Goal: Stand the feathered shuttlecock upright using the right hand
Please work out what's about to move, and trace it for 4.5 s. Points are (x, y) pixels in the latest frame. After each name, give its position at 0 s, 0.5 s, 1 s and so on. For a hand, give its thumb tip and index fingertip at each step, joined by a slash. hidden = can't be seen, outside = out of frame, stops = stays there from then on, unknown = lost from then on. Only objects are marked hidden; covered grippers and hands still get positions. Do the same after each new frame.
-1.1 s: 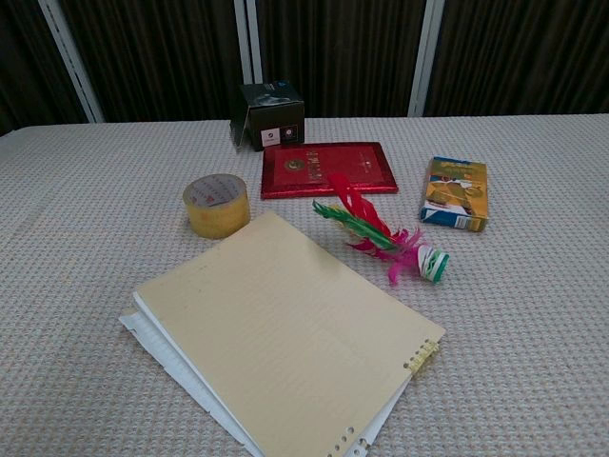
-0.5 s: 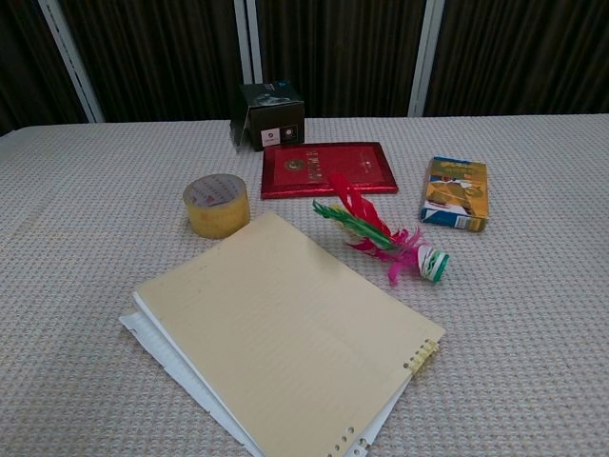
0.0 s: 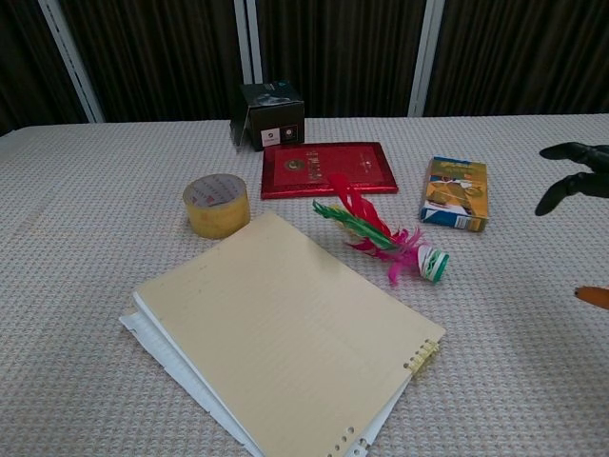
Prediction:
colourful feathered shuttlecock: (383, 233) (383, 233) (383, 233) (383, 234) (383, 234) (388, 227) (399, 208) (451, 179) (457, 177) (459, 177)
right robot hand: (576, 292)/(538, 213) (465, 267)/(437, 206) (401, 258)/(379, 208) (362, 255)/(342, 209) (349, 252)/(331, 211) (358, 241)/(350, 210) (371, 219)/(381, 205) (447, 171)/(457, 152) (530, 144)/(513, 99) outside

